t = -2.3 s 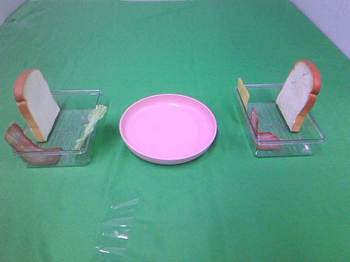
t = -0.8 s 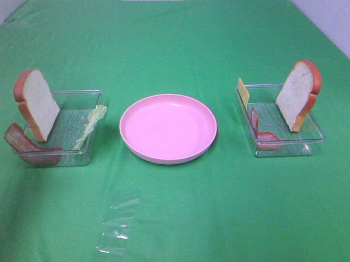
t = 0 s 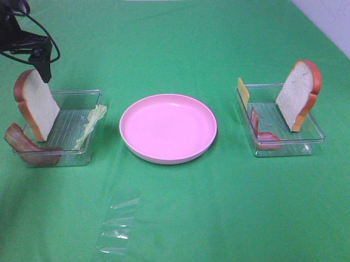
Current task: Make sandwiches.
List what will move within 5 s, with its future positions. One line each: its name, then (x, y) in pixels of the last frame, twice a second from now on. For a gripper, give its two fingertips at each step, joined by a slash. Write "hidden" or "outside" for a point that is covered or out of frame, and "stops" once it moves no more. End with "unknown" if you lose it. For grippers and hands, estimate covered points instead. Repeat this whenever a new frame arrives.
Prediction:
white bread slice: (37, 105) (36, 105) (36, 106) (34, 100) (34, 89) (49, 51) (146, 53) (184, 90) (182, 107) (177, 114) (173, 121)
left gripper: (0, 82)/(47, 83) (6, 88)/(42, 92) (12, 94)/(37, 102) (13, 88)/(35, 96) (16, 77)/(33, 85) (33, 37)/(48, 46) (128, 42)/(142, 48) (169, 83)/(183, 85) (167, 99)/(181, 101) (164, 106)/(179, 106) (161, 114)/(178, 111)

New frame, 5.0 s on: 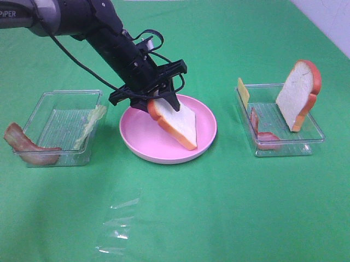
white bread slice: (173, 121) (163, 126) (160, 128) stops
green lettuce leaf: (91, 126) (91, 126) (91, 126) (91, 126) (90, 126) (88, 127) (87, 126) (91, 115) (144, 95) (183, 103) (182, 110)
left gripper: (161, 114)/(178, 111) (131, 84)/(169, 80) (100, 86)/(146, 87) (71, 103)/(117, 112) (78, 110)/(110, 117) (85, 116)/(104, 122) (92, 120)/(98, 124) (94, 100)/(98, 103) (140, 82)/(145, 84) (180, 93)/(184, 94) (176, 101)/(180, 103)

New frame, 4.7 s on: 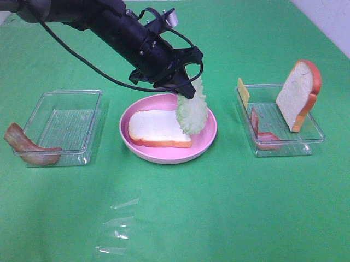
green lettuce leaf: (191, 107) (178, 112) (166, 110) (157, 119) stops
bacon strip: (30, 148) (30, 148) (30, 148) (30, 148) (30, 148) (30, 148) (30, 148) (30, 148) (30, 148) (30, 148) (30, 140)
left gripper: (188, 97)/(192, 98) (170, 102)/(174, 104) (158, 100)/(162, 101) (133, 97)/(171, 105) (74, 102)/(106, 107) (12, 108)/(35, 109) (0, 127)/(29, 127) (0, 141)/(32, 141) (0, 143)/(24, 144) (5, 143)/(14, 144) (4, 133)/(9, 134)

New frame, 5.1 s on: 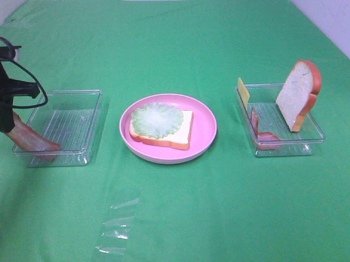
bacon strip: (30, 139) (34, 84) (124, 40) (185, 92) (185, 117) (171, 116) (166, 116) (162, 121) stops
left gripper: (4, 132)/(9, 132) (20, 80)/(26, 80) (112, 34)/(116, 33) (180, 87)/(185, 86) (176, 115)/(180, 114) (150, 112)/(154, 112) (141, 109)/(151, 111) (123, 94)/(167, 107) (104, 61)/(150, 74) (20, 47)/(70, 50) (1, 54)/(36, 55)

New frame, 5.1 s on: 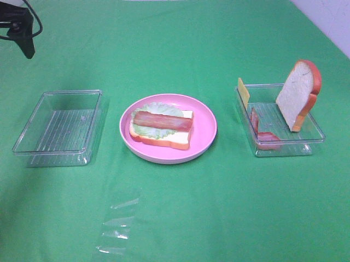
right gripper: outside outside outside outside outside outside (265, 110)/(323, 116) (237, 114)/(288, 114) (231, 121)/(271, 120) (235, 129)/(262, 128) (237, 130)/(262, 129)

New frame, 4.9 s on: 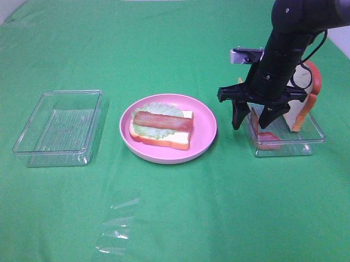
bacon strip: (262, 134) (262, 134) (262, 134) (262, 134) (262, 134) (262, 134) (262, 134) (262, 134) (262, 134) (261, 132) (246, 104)
right gripper: (236, 129)/(262, 128) (242, 132)/(261, 131) (245, 132)/(259, 131) (248, 132)/(257, 131) (249, 132)/(256, 131) (245, 131)/(257, 130) (245, 131)/(257, 130) (245, 130)/(258, 130) (247, 128)/(257, 128) (250, 125)/(254, 123) (243, 93)/(248, 92)

